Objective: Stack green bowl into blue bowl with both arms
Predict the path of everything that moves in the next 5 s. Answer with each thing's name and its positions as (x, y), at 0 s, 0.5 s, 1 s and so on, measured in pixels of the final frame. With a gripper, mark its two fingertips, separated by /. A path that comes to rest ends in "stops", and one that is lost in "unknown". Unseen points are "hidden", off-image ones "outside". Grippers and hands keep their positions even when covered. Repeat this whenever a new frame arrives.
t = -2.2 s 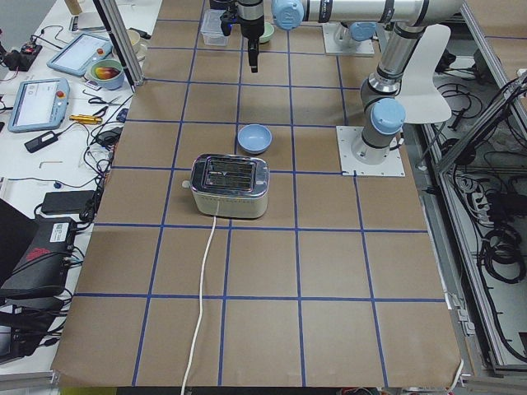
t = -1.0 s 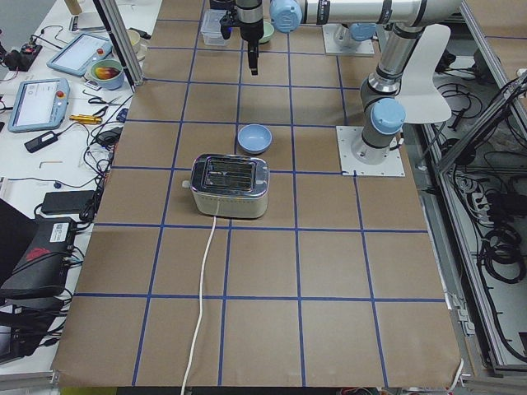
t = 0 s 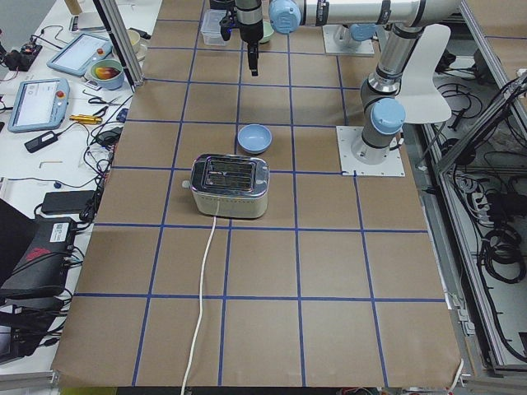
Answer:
blue bowl: (254, 138) (254, 138) (254, 138) (254, 138) (254, 138) (254, 138) (250, 131) (240, 114) (238, 100) (239, 86) (239, 77)
robot's left gripper: (255, 76)/(256, 60) (253, 80)/(254, 63) (248, 109)/(247, 92) (252, 133)/(250, 115) (252, 148)/(251, 131) (255, 158)/(256, 145) (256, 155)/(256, 154) (244, 136)/(244, 135) (238, 97)/(238, 97) (239, 87)/(239, 86) (242, 89)/(242, 88)

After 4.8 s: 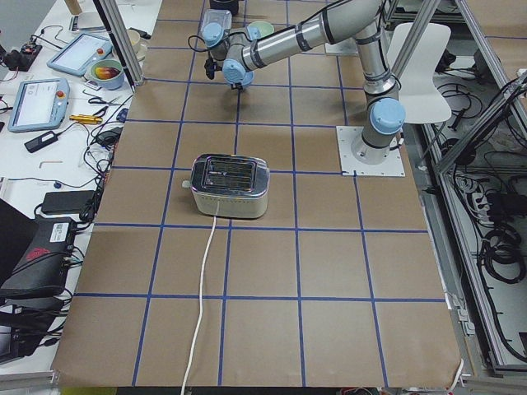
robot's left gripper: (241, 88)/(241, 87) (243, 89)/(243, 88) (238, 90)/(238, 81) (227, 87)/(229, 72) (226, 84)/(229, 68) (227, 84)/(230, 69) (227, 85)/(230, 70) (228, 84)/(231, 69) (231, 82)/(233, 67) (233, 84)/(235, 69) (235, 88)/(237, 73)
robot's right gripper: outside outside outside (256, 2)/outside (249, 17)/(251, 4) (257, 36)/(260, 22) (261, 40)/(264, 26) (262, 36)/(263, 33) (256, 26)/(256, 25) (241, 12)/(242, 12) (235, 29)/(235, 29)

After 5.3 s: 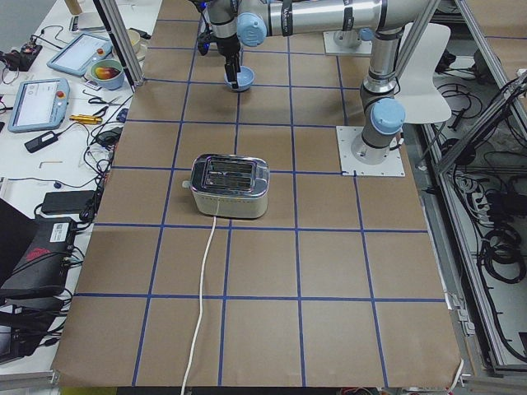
green bowl: hidden hidden (241, 64) (240, 71) stops
robot's left gripper: (236, 88)/(238, 74) (238, 90)/(240, 75) (238, 91)/(240, 76) (238, 91)/(240, 76) (236, 90)/(238, 75) (236, 81)/(237, 67) (245, 67)/(249, 52) (252, 65)/(256, 50) (254, 68)/(257, 53) (249, 67)/(252, 52) (249, 67)/(252, 51)
robot's right gripper: (231, 40)/(232, 40) (233, 62)/(233, 61) (238, 73)/(238, 72) (240, 76)/(241, 73) (235, 72)/(240, 61) (232, 42)/(236, 28) (241, 9)/outside (251, 0)/outside outside stops

